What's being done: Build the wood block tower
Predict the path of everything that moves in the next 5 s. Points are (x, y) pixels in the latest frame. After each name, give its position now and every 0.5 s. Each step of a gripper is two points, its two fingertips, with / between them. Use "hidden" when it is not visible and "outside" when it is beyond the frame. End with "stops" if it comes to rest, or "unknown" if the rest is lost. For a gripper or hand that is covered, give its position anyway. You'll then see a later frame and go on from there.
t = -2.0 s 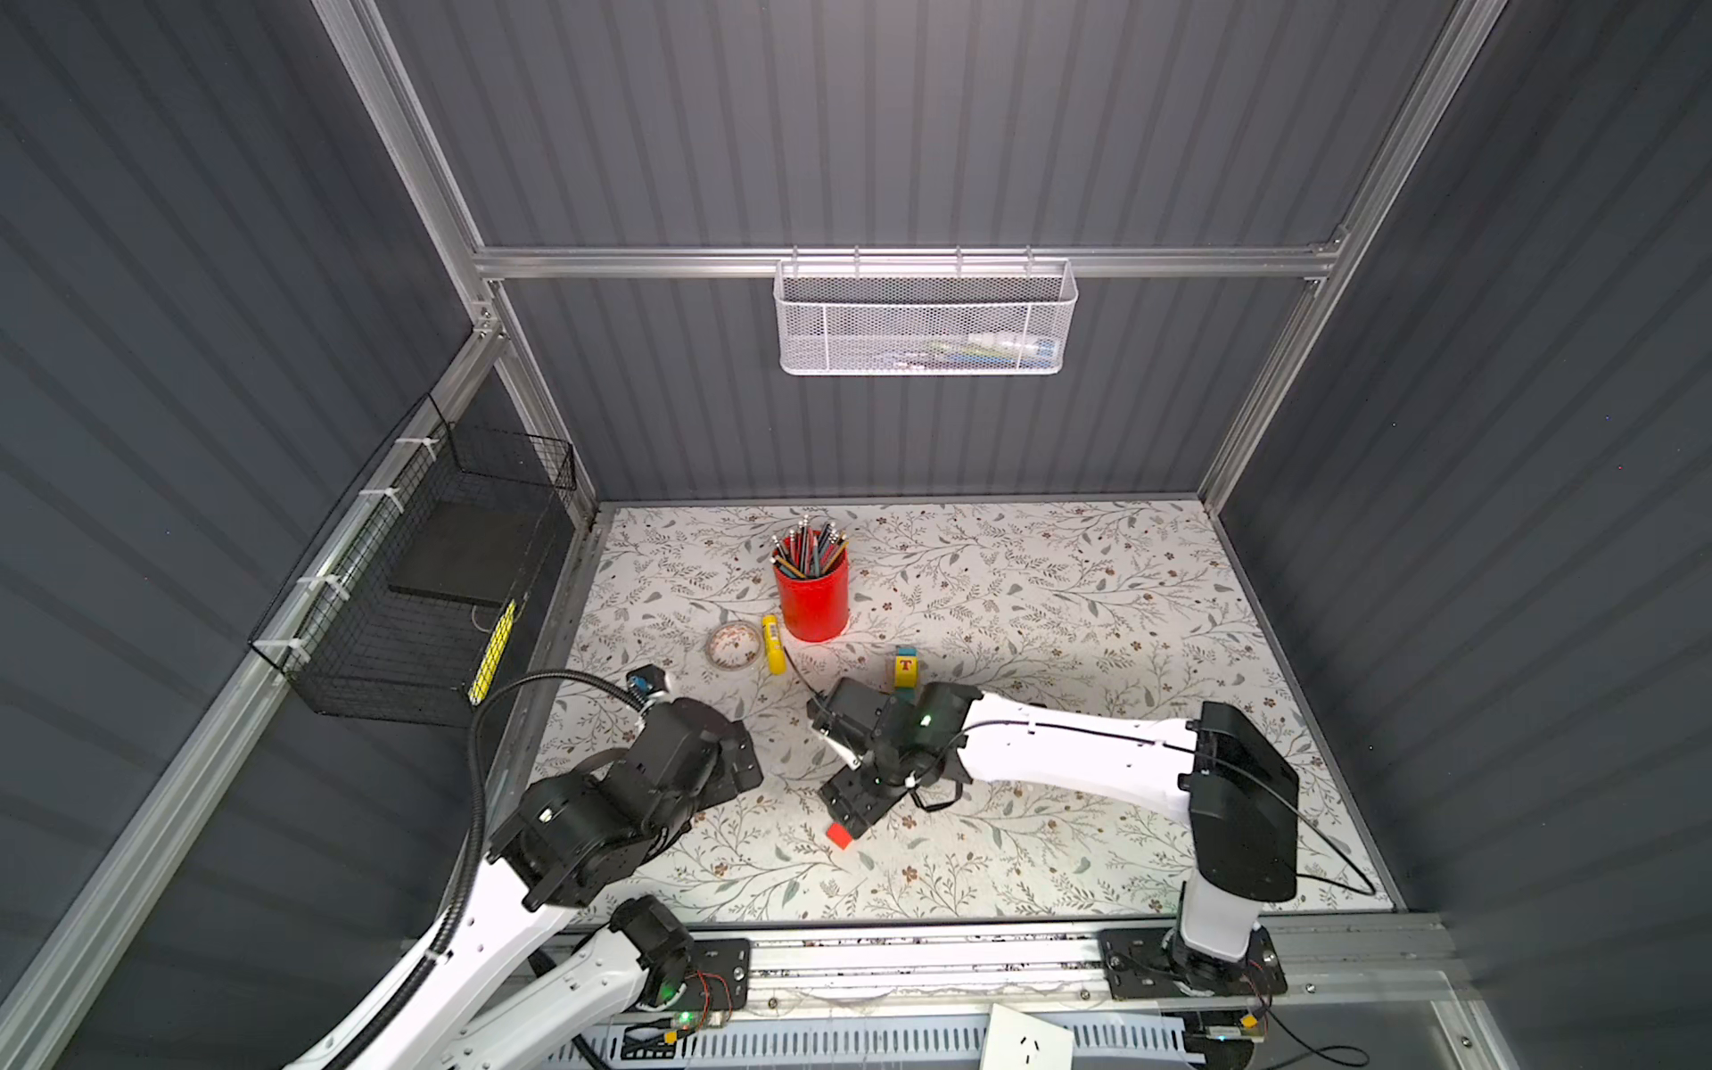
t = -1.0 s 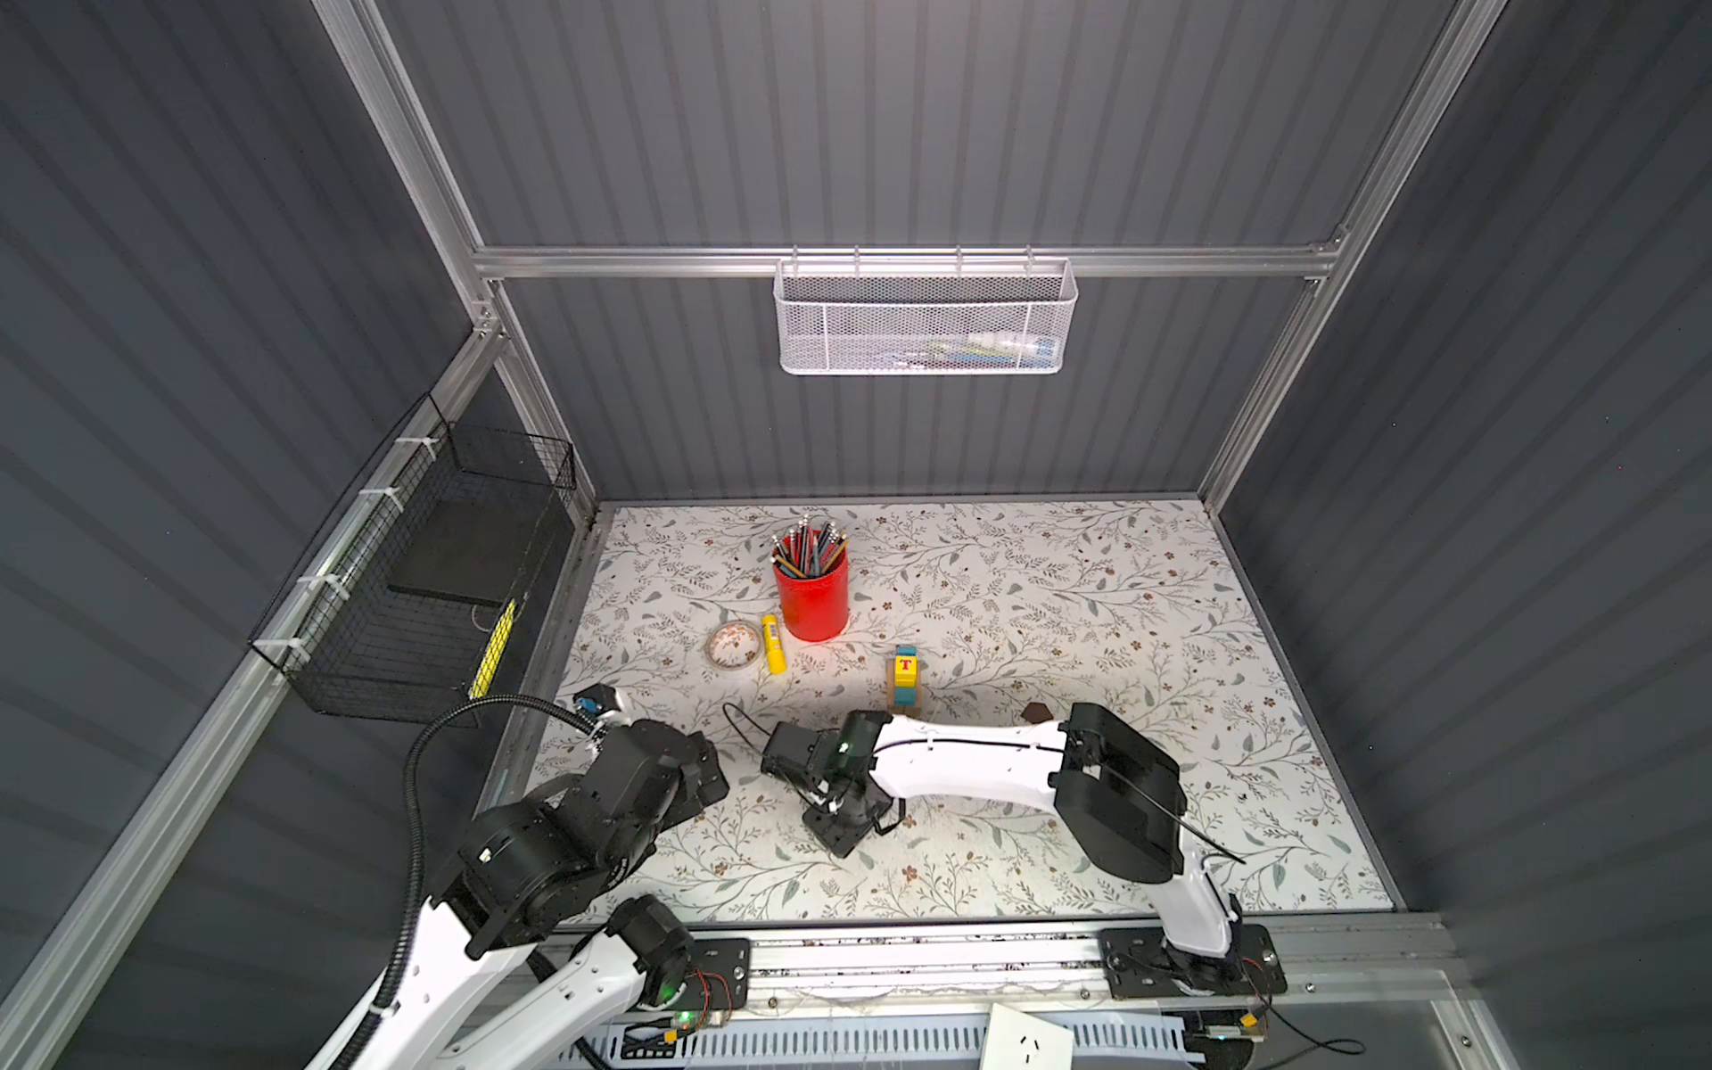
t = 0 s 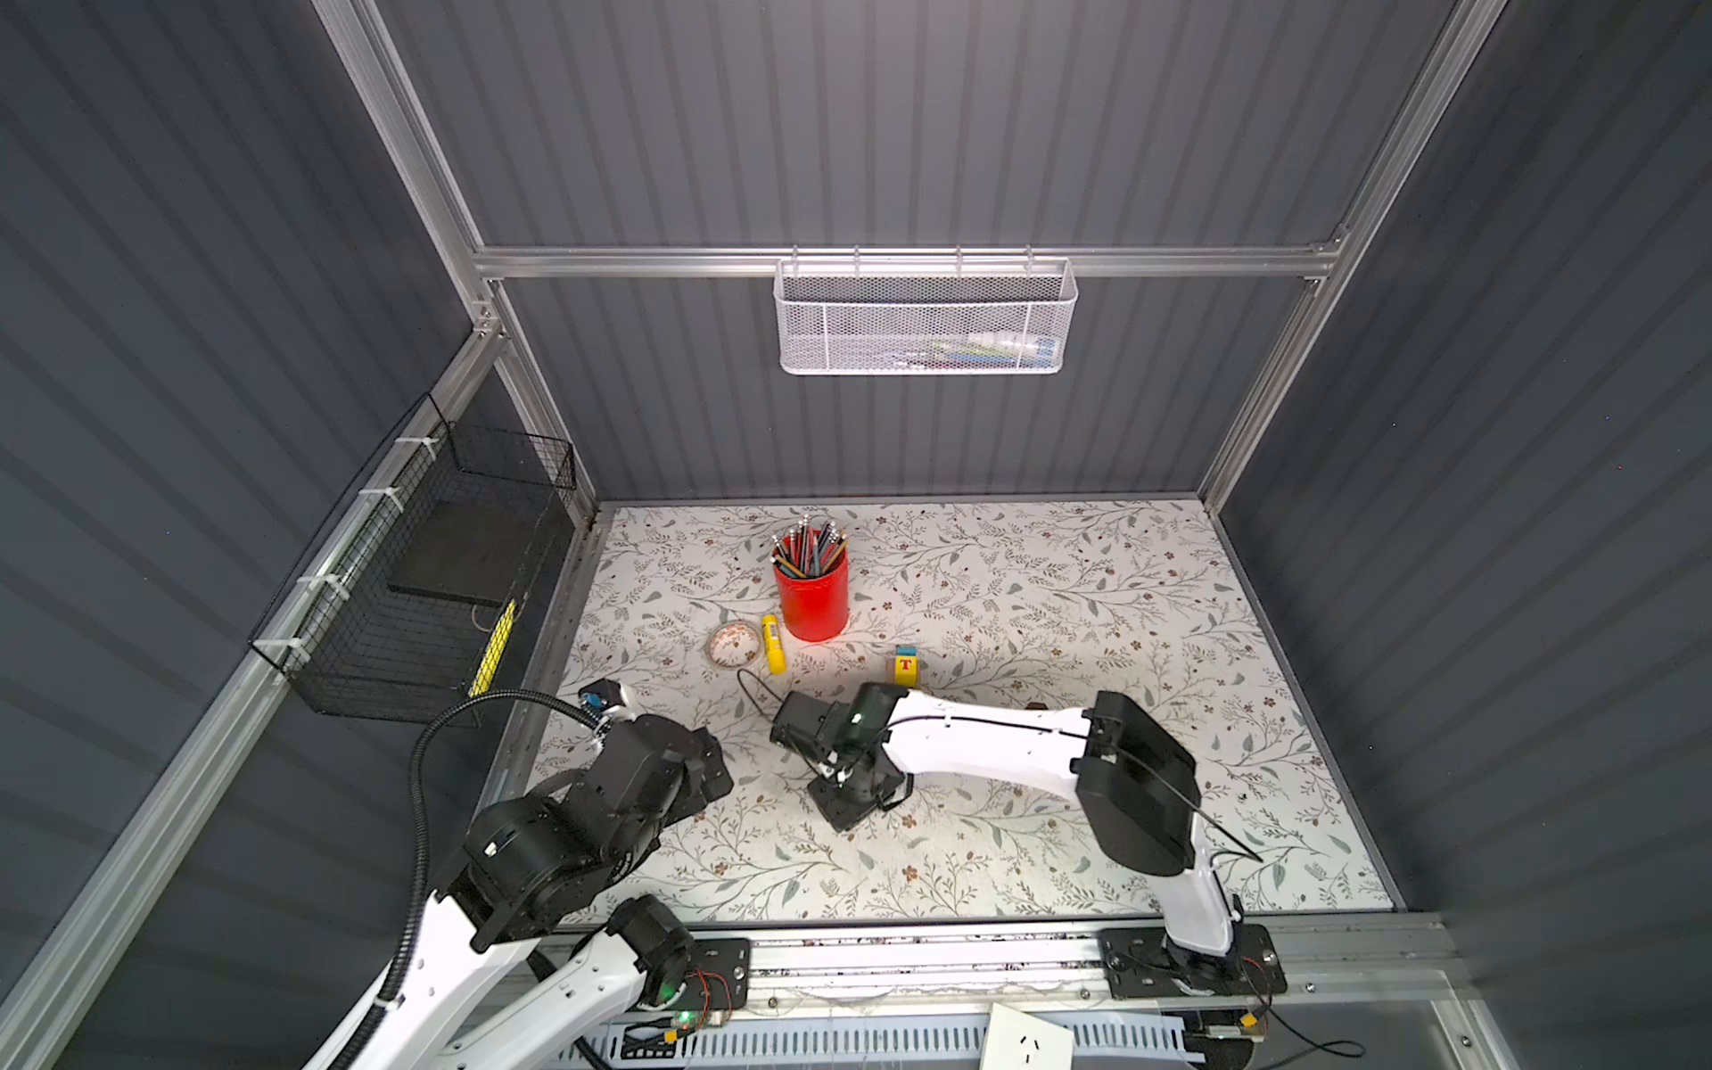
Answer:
left gripper: (712, 792)/(693, 760) (760, 762)/(749, 728) (800, 744)/(792, 709) stops
right gripper: (835, 800)/(856, 813) (902, 722)/(926, 720) (909, 666)/(934, 666) (901, 660)/(925, 660) stops

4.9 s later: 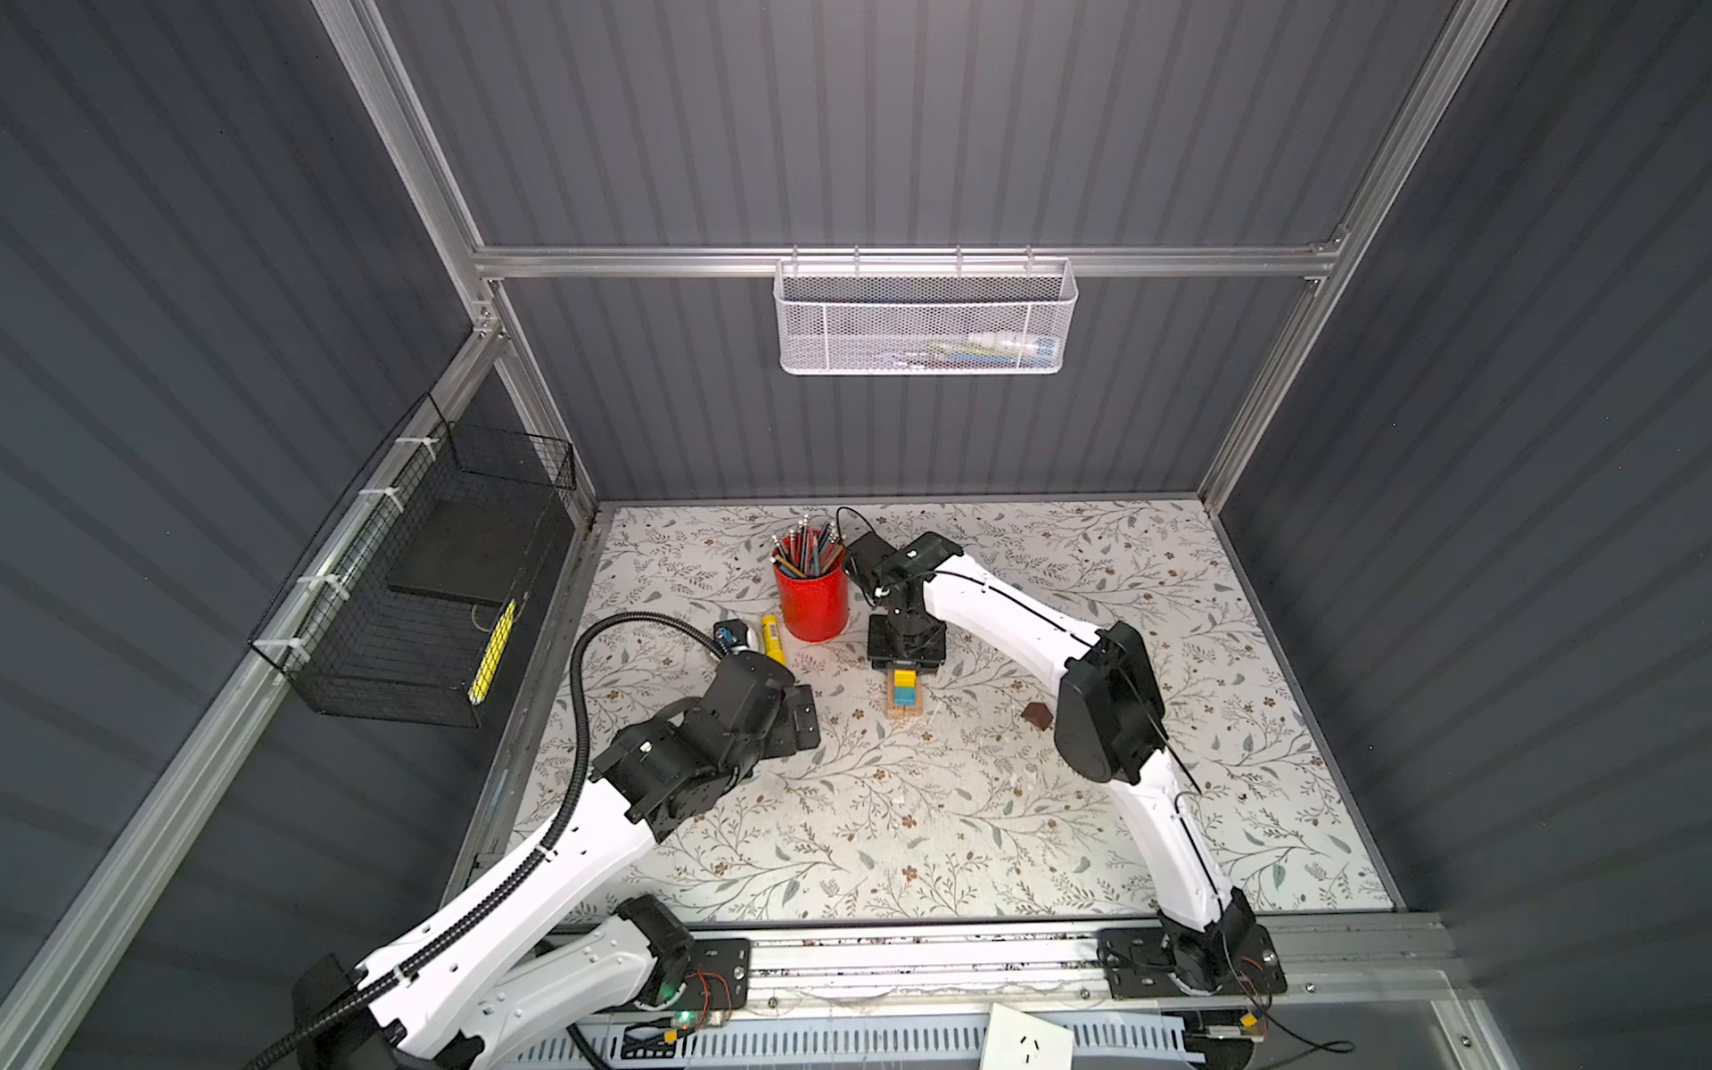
dark brown roof block: (1038, 714) (1038, 714) (1038, 714) hidden hidden hidden (1046, 714) hidden hidden (931, 647) (922, 647)
left gripper: (803, 744)/(795, 709) (803, 744)/(795, 709) (816, 741)/(810, 704) (853, 735)/(850, 698) (869, 730)/(867, 693) (866, 730)/(863, 693) (863, 730)/(860, 693) (856, 730)/(852, 693) (849, 730)/(844, 693) (824, 739)/(817, 701) (809, 743)/(801, 706)
right gripper: (888, 663)/(926, 663) (893, 655)/(934, 655) (974, 669)/(1014, 671) (1023, 727)/(1062, 730) (1027, 725)/(1065, 725) (1031, 716)/(1061, 714) (1035, 711)/(1059, 709) (1035, 694)/(1057, 697) (1035, 677)/(1054, 685) (969, 652)/(980, 667) (922, 638)/(926, 657)

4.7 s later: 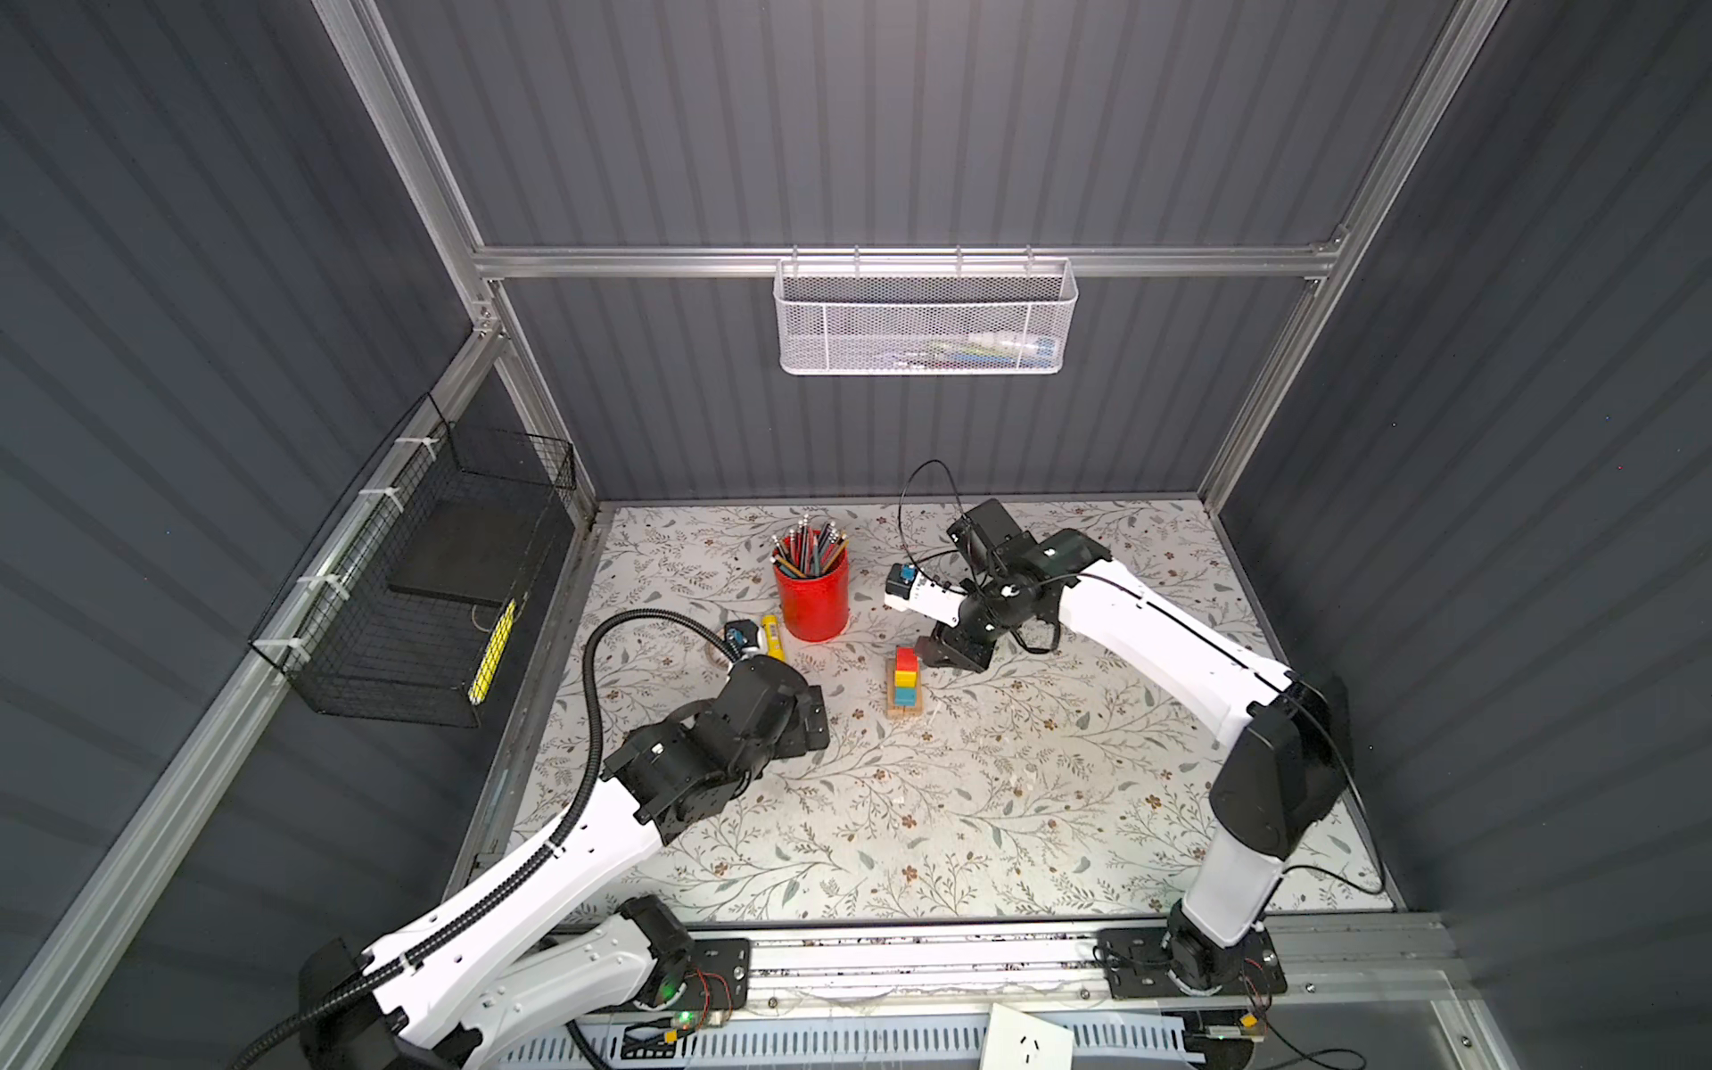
right gripper: (931, 639)/(936, 658) (915, 638)/(917, 656) (907, 638)/(907, 657) (907, 639)/(907, 658) (907, 641)/(907, 660) (907, 642)/(907, 661) (907, 639)/(907, 661) (907, 634)/(907, 661) (907, 634)/(907, 663) (934, 628)/(942, 655) (974, 619)/(994, 643)

